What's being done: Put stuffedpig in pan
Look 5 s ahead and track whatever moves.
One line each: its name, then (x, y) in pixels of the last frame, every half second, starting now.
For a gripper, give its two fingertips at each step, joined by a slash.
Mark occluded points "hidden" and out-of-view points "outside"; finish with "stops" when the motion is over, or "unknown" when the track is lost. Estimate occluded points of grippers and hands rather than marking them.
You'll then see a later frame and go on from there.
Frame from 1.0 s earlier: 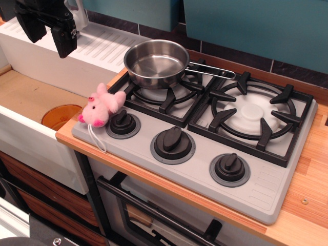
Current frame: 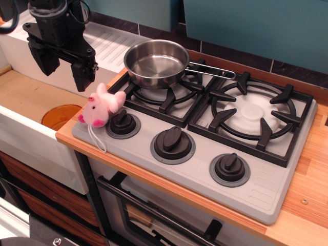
pink stuffed pig: (101, 107) (101, 107) (99, 106) (94, 99) (88, 88) (83, 76) (95, 52) (113, 30) (132, 29) (143, 60) (143, 60)
black robot gripper: (50, 74)/(82, 90) (62, 88)/(95, 105) (73, 101)/(105, 117) (70, 100)/(99, 114) (68, 92)/(93, 104) (66, 83)/(88, 94) (80, 61)/(100, 71) (98, 40)/(118, 49) (117, 40)/(138, 48) (119, 37)/(151, 49) (115, 37)/(147, 49)

